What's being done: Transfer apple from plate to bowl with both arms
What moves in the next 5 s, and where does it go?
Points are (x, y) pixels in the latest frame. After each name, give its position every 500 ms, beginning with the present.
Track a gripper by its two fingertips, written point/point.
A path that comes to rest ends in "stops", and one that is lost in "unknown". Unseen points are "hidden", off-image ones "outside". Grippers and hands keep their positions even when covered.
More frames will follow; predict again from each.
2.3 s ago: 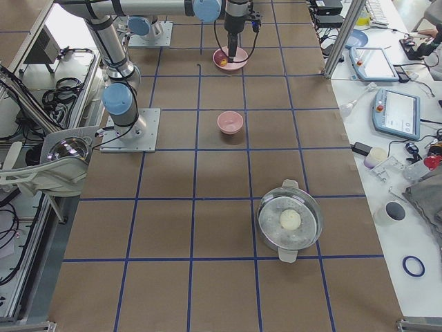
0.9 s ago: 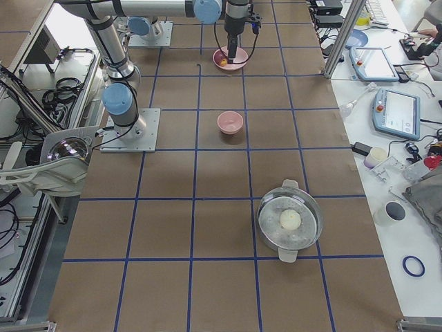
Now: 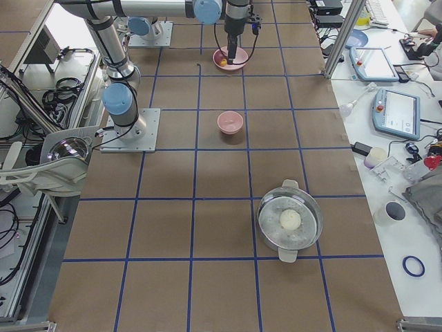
red-yellow apple: (222, 60) (222, 60) (222, 60) (222, 60) (222, 60) (222, 60) (222, 60) (223, 60) (228, 56) (234, 52) (237, 50)
small pink bowl: (230, 122) (230, 122) (230, 122) (230, 122) (230, 122) (230, 122) (230, 122) (230, 122) (233, 116) (235, 111) (235, 101)
robot's left gripper: outside outside outside outside/(238, 7) (227, 23)/(234, 33) (220, 43)/(228, 52) (216, 51)/(223, 60) (219, 52)/(225, 59) (229, 45)/(236, 51) (232, 46)/(240, 50) (231, 47)/(240, 51)
robot's right gripper: (230, 51)/(230, 64) (230, 51)/(230, 64) (229, 51)/(230, 64) (230, 51)/(230, 64) (237, 56)/(238, 70) (246, 88)/(246, 103) (241, 107)/(242, 122) (234, 121)/(234, 136) (232, 125)/(232, 137) (234, 127)/(234, 128) (235, 107)/(235, 108)

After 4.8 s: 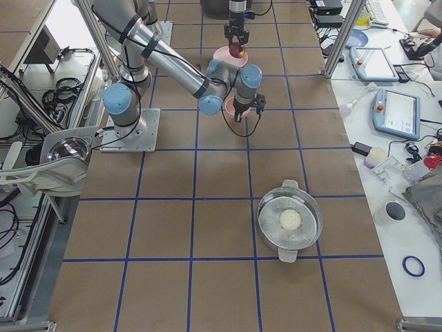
red-yellow apple: (237, 50) hidden hidden hidden hidden (224, 79) (224, 82) stops
small pink bowl: (237, 108) (233, 93) (229, 83) (227, 84) stops
robot's left gripper: (231, 47)/(240, 51) (231, 48)/(240, 51) (230, 49)/(239, 53) (226, 54)/(236, 57) (220, 67)/(231, 71) (216, 77)/(227, 81) (222, 71)/(235, 76) (237, 43)/(249, 46) (238, 10)/(248, 12) outside outside
robot's right gripper: (236, 118)/(236, 118) (231, 98)/(231, 99) (225, 91)/(225, 92) (233, 83)/(233, 94) (251, 78)/(251, 91) (262, 74)/(261, 87) (263, 72)/(263, 85) (261, 68)/(260, 81) (251, 59)/(248, 72) (241, 46)/(240, 59) (235, 45)/(234, 58)

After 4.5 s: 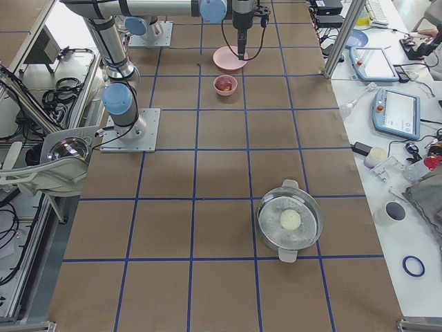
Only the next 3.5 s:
robot's right gripper: (242, 47)/(241, 60) (235, 45)/(234, 58) (233, 46)/(232, 59) (230, 46)/(229, 59) stops

